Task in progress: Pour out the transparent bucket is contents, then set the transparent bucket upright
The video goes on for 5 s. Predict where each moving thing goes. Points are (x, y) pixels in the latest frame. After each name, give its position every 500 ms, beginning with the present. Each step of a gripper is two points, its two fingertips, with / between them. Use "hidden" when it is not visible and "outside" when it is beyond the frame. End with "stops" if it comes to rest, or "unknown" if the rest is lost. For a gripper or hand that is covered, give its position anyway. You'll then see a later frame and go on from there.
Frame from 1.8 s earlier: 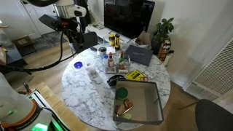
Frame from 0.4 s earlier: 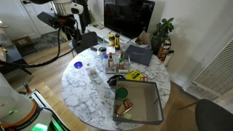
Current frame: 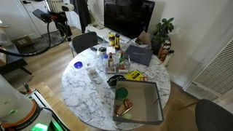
transparent plastic bucket: (91, 68) (91, 68) (91, 68) (91, 68) (91, 68) (91, 68) (91, 67) (89, 64) (87, 58) (88, 57) hidden
small wooden blocks: (91, 70) (91, 70) (91, 70) (91, 70) (91, 70) (91, 70) (92, 70) (90, 66) (87, 60) (88, 58) hidden
gripper: (70, 41)/(64, 37) (72, 47)/(68, 42) (78, 57)/(75, 51) (79, 59)/(76, 54) (83, 59)/(80, 54) (86, 60)/(83, 55) (89, 61)/(88, 59) (89, 58)/(89, 58) (85, 53)/(85, 52) (88, 48)/(88, 48) (89, 57)/(88, 56)

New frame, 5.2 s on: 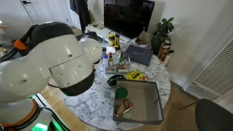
gripper: (88, 59)/(88, 59) (88, 65)/(86, 60) (84, 68)/(81, 60) (70, 70)/(68, 62) (71, 65)/(70, 59) (74, 55)/(70, 51) (74, 51)/(68, 48) (78, 49)/(70, 49) (80, 49)/(73, 50) (84, 50)/(76, 52) (84, 53)/(77, 55)

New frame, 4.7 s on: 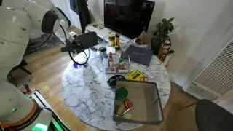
transparent plastic bucket: (83, 66) (83, 66) (83, 64) (82, 62) (83, 59) (85, 57) (90, 58) (91, 58) (85, 53) (80, 49) (81, 49)
small wooden blocks: (84, 66) (84, 66) (83, 64) (82, 63) (84, 61) (85, 58) (89, 62) (91, 65) (92, 66) stops
gripper: (84, 51)/(76, 53) (85, 54)/(77, 56) (84, 56)/(77, 59) (85, 57)/(78, 60) (85, 57)/(78, 60) (88, 53)/(81, 55) (93, 48)/(85, 48) (93, 48)/(85, 48) (89, 44)/(81, 45) (82, 44)/(74, 46) (83, 45)/(76, 48)

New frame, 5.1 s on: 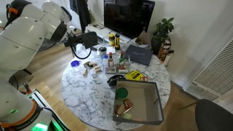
transparent plastic bucket: (81, 49) (85, 49) (85, 51) (85, 53) (85, 53) (86, 54) (86, 55) (87, 56) (89, 56) (90, 57) (91, 56)
gripper: (84, 45)/(77, 48) (87, 44)/(81, 48) (86, 47)/(81, 52) (87, 48)/(82, 53) (86, 47)/(80, 51) (88, 46)/(80, 48) (89, 50)/(81, 49) (91, 53)/(85, 49) (92, 56)/(87, 52) (93, 56)/(87, 51) (96, 53)/(90, 49)

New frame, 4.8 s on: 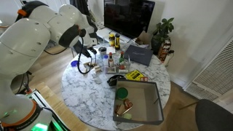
transparent plastic bucket: (91, 57) (91, 56) (91, 55) (90, 52) (86, 48) (83, 48) (84, 49) (84, 51) stops
gripper: (95, 54)/(89, 49) (97, 52)/(90, 48) (94, 52)/(90, 49) (89, 50)/(88, 49) (82, 48)/(81, 47) (77, 46)/(77, 46) (80, 53)/(80, 53) (81, 54)/(81, 54) (83, 52)/(83, 52) (82, 54)/(82, 54) (83, 52)/(81, 56)

